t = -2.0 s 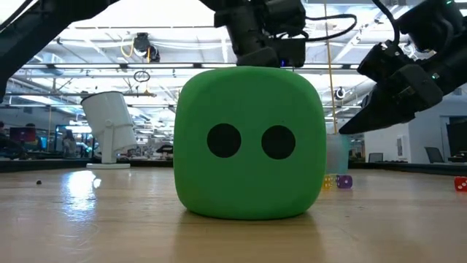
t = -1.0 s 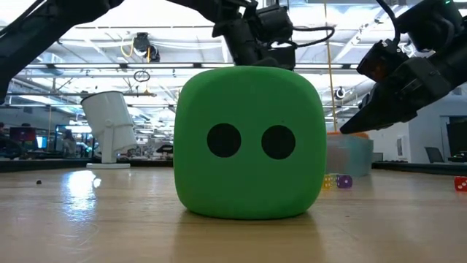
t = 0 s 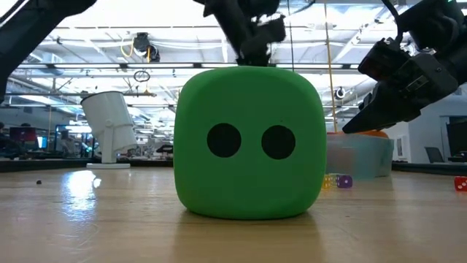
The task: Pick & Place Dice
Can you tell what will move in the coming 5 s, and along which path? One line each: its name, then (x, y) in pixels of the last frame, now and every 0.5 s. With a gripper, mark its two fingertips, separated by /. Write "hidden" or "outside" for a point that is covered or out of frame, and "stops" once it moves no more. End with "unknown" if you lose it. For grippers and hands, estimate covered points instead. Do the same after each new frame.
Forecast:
translucent teal plastic bin: (323, 156) (315, 156) (317, 157) (321, 157) (326, 157) (326, 156) (327, 156) (329, 156) (342, 157) (357, 157) (358, 157)
large purple foam die: hidden hidden hidden hidden (319, 147) (322, 147) (322, 148) (321, 148) (335, 149) (349, 149) (351, 149)
robot's left gripper: (274, 92)/(274, 92) (241, 141)/(241, 141) (243, 151)/(243, 151) (240, 151)/(240, 151) (233, 151)/(233, 151) (237, 141)/(237, 141) (241, 140)/(240, 139) stops
robot's right gripper: (343, 131)/(343, 131) (361, 139)/(361, 139) (367, 142)/(367, 142) (374, 147)/(374, 147) (360, 139)/(360, 139) (330, 66)/(330, 66) (303, 107)/(303, 107) (310, 171)/(310, 171) (308, 137)/(308, 137) (312, 128)/(312, 128) (313, 81)/(313, 81)

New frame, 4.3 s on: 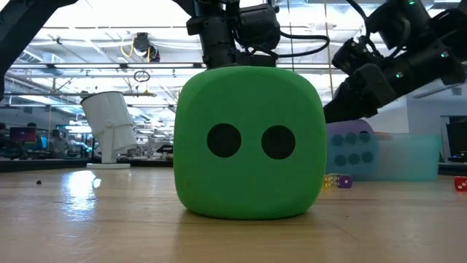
translucent teal plastic bin: (356, 157) (357, 157) (359, 157) (360, 157) (360, 157) (352, 157) (352, 157) (352, 157) (321, 157) (295, 156) (292, 156)
robot's left gripper: (242, 139)/(242, 139) (242, 139)/(242, 138) (243, 138)/(243, 138) (243, 138)/(243, 138) (242, 138)/(242, 138) (245, 103)/(245, 103) (222, 78)/(222, 78) (197, 41)/(196, 41) (198, 52)/(198, 51) (201, 64)/(201, 64) (187, 59)/(187, 59)
robot's right gripper: (316, 142)/(316, 142) (300, 87)/(300, 87) (340, 104)/(340, 104) (360, 129)/(360, 129) (366, 138)/(366, 138) (341, 86)/(341, 86) (399, 110)/(399, 110) (414, 159)/(414, 159) (372, 154)/(372, 154) (361, 147)/(361, 147) (350, 87)/(350, 87)

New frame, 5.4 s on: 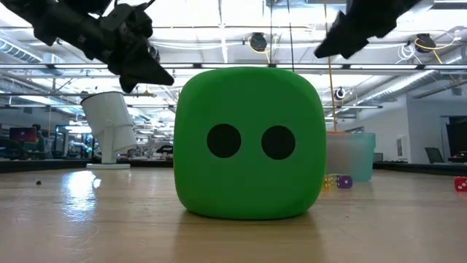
large green foam die: (250, 143) (250, 143) (250, 143) (236, 142) (223, 142) (223, 145) (239, 145) (266, 34) (301, 73) (332, 110) (340, 133)
robot's left gripper: (174, 79)/(174, 79) (175, 79)/(175, 79) (174, 80)/(174, 80) (172, 84)/(172, 83) (172, 84)/(172, 84) (172, 82)/(172, 81) (172, 81)/(172, 81) (172, 81)/(172, 81) (177, 70)/(177, 70) (181, 58)/(181, 57) (181, 59)/(181, 58)
robot's right gripper: (323, 51)/(321, 54) outside/(256, 23) (236, 18)/(230, 71) (242, 58)/(235, 94) (230, 69)/(233, 104) (249, 99)/(244, 129) (250, 89)/(243, 112) outside/(265, 25) (324, 25)/(320, 39) (333, 85)/(327, 94) (343, 112)/(331, 117)

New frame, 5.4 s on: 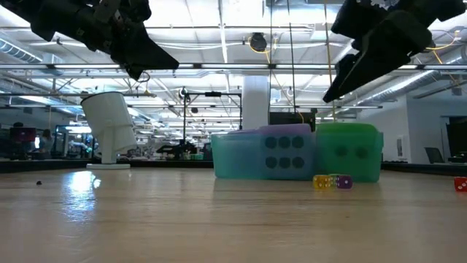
translucent teal plastic bin: (297, 156) (297, 156) (297, 156) (297, 156) (297, 156) (304, 157) (314, 157) stops
large green foam die: (347, 152) (346, 153) (346, 153) (346, 153) (346, 153) (353, 153) (363, 153) stops
large purple foam die: (285, 152) (285, 152) (285, 152) (285, 152) (285, 152) (293, 152) (304, 152) stops
robot's left gripper: (179, 62)/(179, 62) (178, 63)/(178, 63) (178, 72)/(178, 71) (185, 70)/(185, 70) (186, 146)/(186, 146) (219, 154)/(219, 154) (223, 142)/(223, 142) (187, 81)/(187, 81) (179, 81)/(179, 81) stops
robot's right gripper: (339, 91)/(325, 100) (328, 57)/(323, 67) (404, 68)/(400, 70) outside/(456, 124) outside outside outside outside/(463, 164) outside/(453, 186) outside/(456, 186) (463, 188)/(448, 189)

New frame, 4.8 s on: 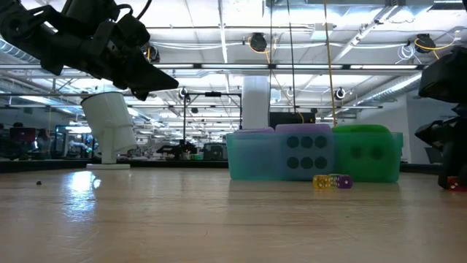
small red die: (456, 183) (455, 183) (449, 138) hidden hidden hidden hidden hidden hidden hidden hidden
robot's right gripper: outside/(451, 193) outside/(457, 196) (452, 134)/(440, 138) (288, 57)/(287, 60) (256, 121)/(257, 123) (262, 66)/(260, 78) (338, 102)/(318, 104) (342, 156)/(320, 149) (337, 135)/(320, 128) (361, 117)/(355, 114) (351, 151)/(352, 151)

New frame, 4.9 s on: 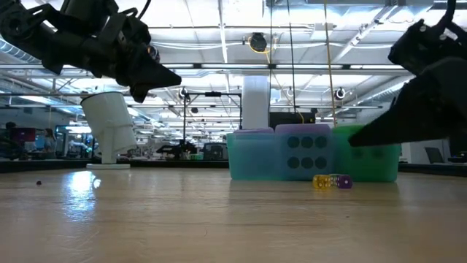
robot's left gripper: (182, 78)/(181, 76) (183, 79)/(183, 78) (183, 81)/(183, 80) (182, 86)/(182, 86) (182, 87)/(182, 86) (185, 76)/(185, 75) stops
robot's right gripper: (349, 140)/(350, 141) (359, 158)/(353, 158) (360, 154)/(354, 155) (345, 127)/(345, 128) (331, 172)/(331, 172) (346, 157)/(347, 156) (345, 179)/(353, 172) (343, 191)/(348, 186) (344, 192)/(346, 189) (341, 192)/(343, 187) (346, 187)/(346, 185)

